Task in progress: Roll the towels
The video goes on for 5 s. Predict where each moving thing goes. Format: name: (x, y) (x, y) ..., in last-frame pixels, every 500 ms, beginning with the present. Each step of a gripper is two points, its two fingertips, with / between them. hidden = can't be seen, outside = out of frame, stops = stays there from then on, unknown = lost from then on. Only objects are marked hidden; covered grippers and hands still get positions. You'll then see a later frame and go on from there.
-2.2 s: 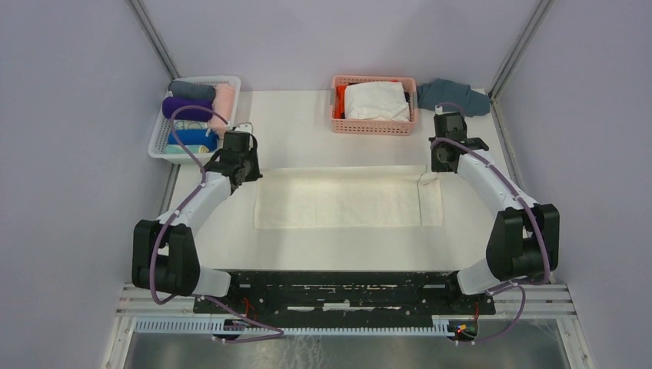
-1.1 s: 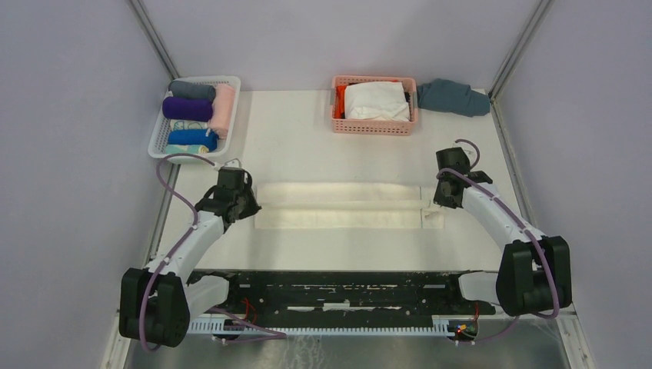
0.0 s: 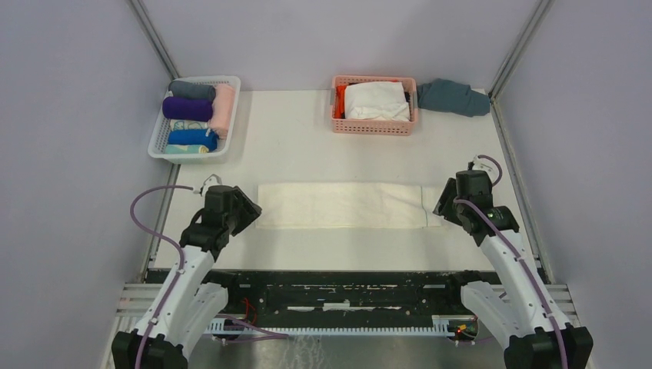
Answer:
robot's left gripper: (246, 219)/(259, 208) (250, 219)/(259, 212) (255, 221)/(260, 217) (257, 220)/(259, 218) (256, 217)/(256, 217) (250, 223)/(250, 223) (242, 222)/(242, 222) (241, 231)/(245, 227) (253, 207)/(258, 203) (258, 205)/(261, 203) (259, 204)/(263, 200)
robot's right gripper: (437, 207)/(453, 214) (424, 204)/(438, 210) (422, 205)/(436, 210) (422, 205)/(435, 211) (423, 206)/(436, 211) (425, 212)/(437, 218) (425, 214)/(436, 221) (422, 211)/(435, 218) (420, 188)/(427, 192) (422, 180)/(427, 183) (421, 178)/(427, 181)

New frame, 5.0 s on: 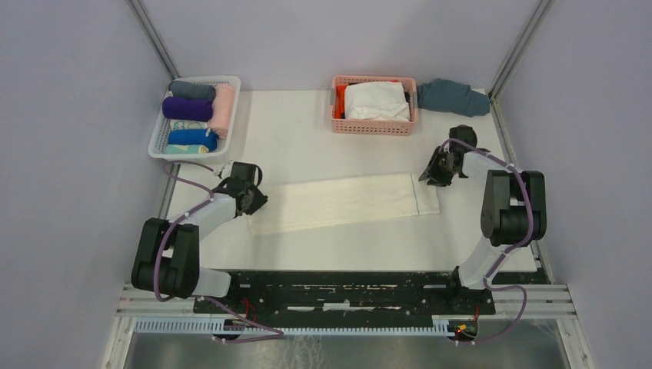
cream towel with thin dark stripe: (344, 203) (344, 202) (344, 202) (347, 201) (349, 201) (350, 201) (363, 200) (375, 197) (368, 195) (353, 199) (346, 200)
robot's left gripper: (258, 205)/(263, 201) (256, 188)/(261, 185) (251, 194)/(253, 192) (247, 183)/(254, 176) (230, 173)/(252, 163) (228, 178)/(252, 170) (230, 178)/(254, 170) (242, 182)/(265, 175) (273, 205)/(288, 195) (295, 210)/(303, 205) (301, 214)/(306, 210)
robot's right gripper: (421, 178)/(428, 182) (421, 171)/(425, 173) (424, 173)/(427, 174) (431, 168)/(437, 171) (436, 181)/(449, 185) (431, 191)/(443, 193) (439, 192)/(439, 192) (469, 168)/(469, 168) (398, 173)/(398, 173) (343, 185)/(343, 185) (322, 186)/(322, 186)

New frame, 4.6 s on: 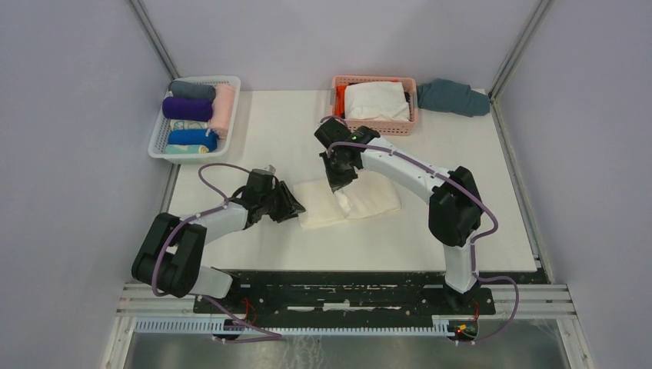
cream towel with thin dark stripe: (348, 200) (345, 200) (345, 200) (345, 201) (345, 201) (343, 201) (336, 200) stops
robot's left gripper: (298, 213)/(304, 209) (301, 214)/(306, 210) (300, 213)/(306, 210) (286, 213)/(297, 207) (292, 208)/(301, 202) (300, 209)/(306, 206) (284, 210)/(293, 205) (300, 197)/(310, 192) (296, 220)/(298, 217) (290, 203)/(295, 196) (292, 192)/(297, 187)
robot's right gripper: (335, 188)/(335, 188) (319, 188)/(319, 188) (312, 197)/(312, 197) (302, 195)/(314, 192) (352, 189)/(369, 188) (362, 189)/(379, 188) (366, 192)/(382, 192) (353, 188)/(363, 191) (358, 196)/(364, 201) (362, 176)/(366, 182) (354, 162)/(359, 168)

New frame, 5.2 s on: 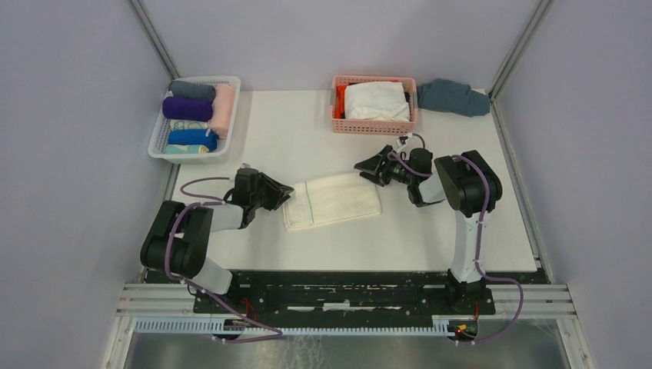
robot's left gripper: (288, 195)/(291, 189) (296, 172)/(303, 163) (301, 165)/(314, 158) (282, 197)/(295, 189) (314, 170)/(324, 164) (310, 161)/(324, 156) (313, 210)/(322, 209) (304, 217)/(313, 216) (282, 214)/(305, 206) (268, 222)/(290, 209) (268, 228)/(289, 214)
robot's right gripper: (356, 167)/(361, 174) (360, 181)/(366, 187) (362, 206)/(376, 208) (370, 206)/(383, 205) (353, 229)/(363, 227) (359, 225)/(372, 221) (351, 219)/(354, 218) (349, 233)/(357, 229) (345, 243)/(355, 230) (348, 244)/(353, 233) (344, 243)/(345, 240)

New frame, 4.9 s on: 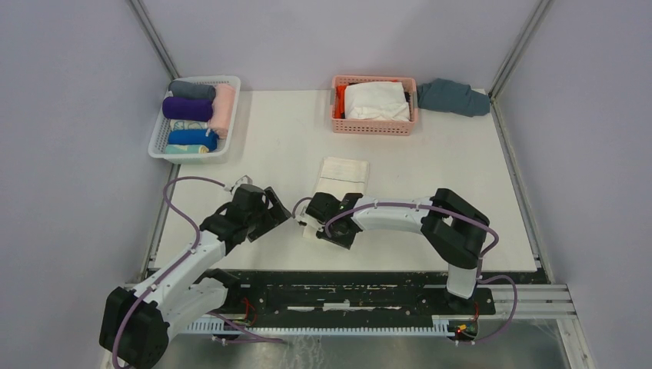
robot's left gripper: (267, 228)/(289, 214) (274, 236)/(294, 220) (284, 238)/(300, 224) (290, 231)/(294, 227) (292, 228)/(292, 228) (292, 227)/(292, 227) (291, 228)/(291, 228) (290, 224)/(290, 224) stops
robot's right gripper: (345, 245)/(347, 239) (331, 242)/(331, 242) (327, 245)/(327, 245) (327, 247)/(328, 246) (316, 248)/(321, 237) (318, 252)/(324, 239) (322, 252)/(325, 244) (322, 248)/(322, 248) (325, 252)/(328, 245) (330, 258)/(335, 248) (312, 250)/(319, 237)

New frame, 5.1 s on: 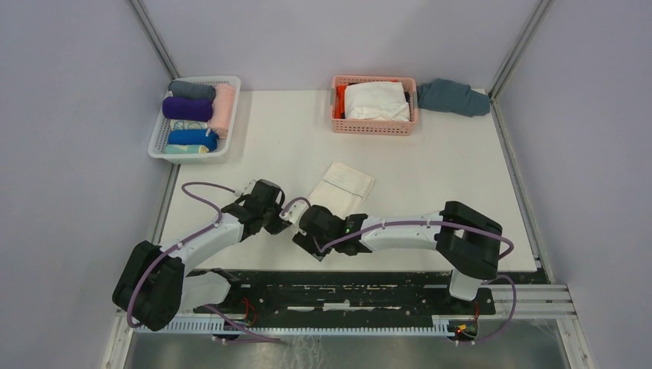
cream towel with thin dark stripe: (333, 206) (333, 206) (333, 206) (333, 203) (334, 200) (334, 197) (335, 197) (337, 196) (339, 196) stops
robot's left gripper: (291, 221)/(291, 221) (291, 221)/(291, 220) (290, 221)/(291, 220) (289, 220)/(289, 220) (287, 213)/(291, 210) (273, 216)/(285, 200) (283, 227)/(291, 217) (293, 222)/(301, 213) (298, 217)/(305, 209) stops
robot's right gripper: (310, 250)/(318, 236) (313, 251)/(320, 240) (322, 256)/(328, 247) (324, 249)/(324, 249) (326, 240)/(326, 240) (328, 234)/(328, 234) (328, 234)/(328, 234) (328, 233)/(328, 233) (328, 222)/(335, 220) (315, 222)/(325, 214) (322, 220)/(323, 219)

